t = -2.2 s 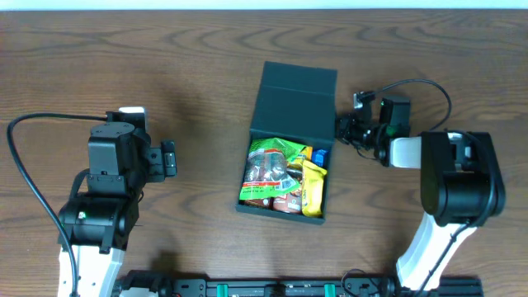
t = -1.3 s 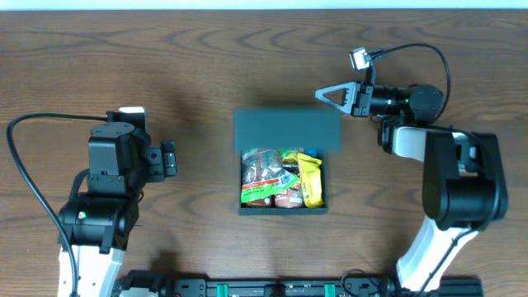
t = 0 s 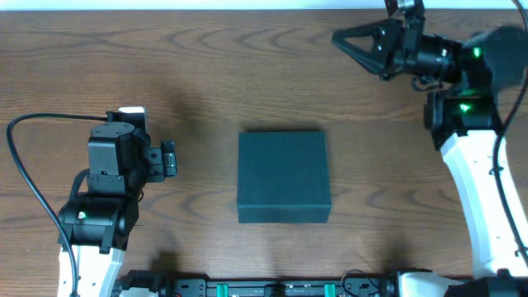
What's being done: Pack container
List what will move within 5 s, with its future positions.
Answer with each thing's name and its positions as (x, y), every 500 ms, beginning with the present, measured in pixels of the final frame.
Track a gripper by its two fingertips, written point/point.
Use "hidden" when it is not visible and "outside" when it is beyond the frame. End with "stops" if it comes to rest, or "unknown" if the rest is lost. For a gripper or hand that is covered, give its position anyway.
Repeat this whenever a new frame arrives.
dark green hinged box: (284, 177) (284, 177) (284, 178) (283, 180) (283, 180) (284, 175) (283, 168) (280, 156) stops
robot's right gripper: (335, 33)/(335, 33) (292, 83)/(292, 83) (281, 154)/(281, 154) (280, 198)/(280, 198) (280, 222)/(280, 222) (283, 224)/(283, 224) (280, 202)/(280, 202) (266, 181)/(266, 181) (264, 183)/(264, 183) (264, 183)/(264, 183) (246, 158)/(246, 158)

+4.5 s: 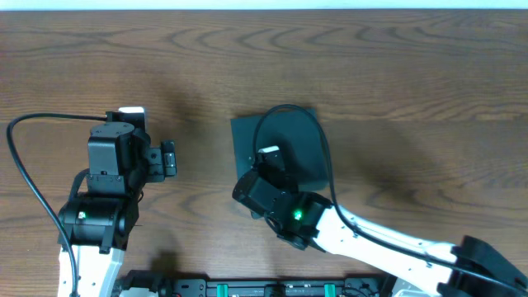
dark green hinged box: (279, 153) (279, 153) (285, 152) (293, 151) (298, 150) (298, 150) (298, 150) (297, 143) (293, 124) (289, 117) (287, 114)
robot's right gripper: (264, 183)/(264, 183) (246, 158)/(246, 158) (225, 133)/(225, 133) (242, 133)/(242, 133) (257, 114)/(257, 114) (308, 180)/(308, 180) (325, 207)/(325, 207) (304, 179)/(304, 179) (292, 159)/(292, 159) (280, 139)/(280, 139) (301, 155)/(301, 155)

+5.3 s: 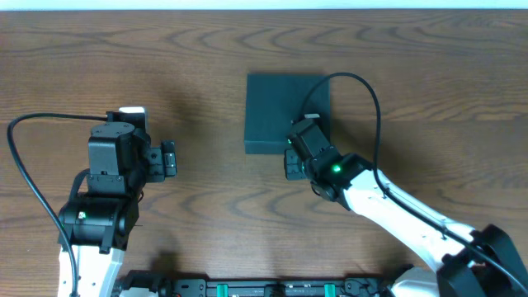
robot's left gripper: (118, 144)/(165, 143) (118, 144)/(165, 143) (118, 144)/(165, 143) (118, 144)/(165, 143) (118, 144)/(165, 143) (118, 144)/(165, 143) (118, 144)/(165, 143) (118, 144)/(165, 143) (118, 144)/(165, 143) (118, 144)/(165, 143) (115, 155)/(163, 153)
robot's right gripper: (297, 153)/(297, 153) (299, 144)/(299, 144) (280, 137)/(280, 137) (304, 101)/(304, 101) (418, 159)/(426, 157) (380, 154)/(422, 149) (396, 151)/(452, 147) (395, 152)/(450, 149) (378, 156)/(426, 154) (370, 164)/(415, 161) (370, 164)/(415, 161)

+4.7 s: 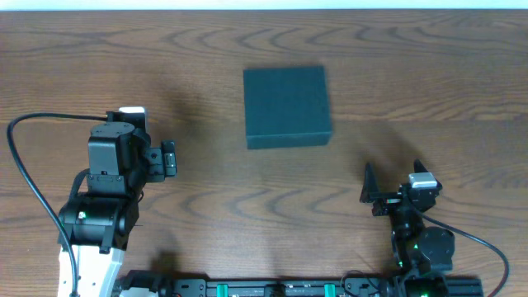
robot's left gripper: (118, 144)/(165, 143) (106, 160)/(158, 158) (93, 152)/(146, 147) (119, 163)/(164, 159) (123, 167)/(167, 163) stops

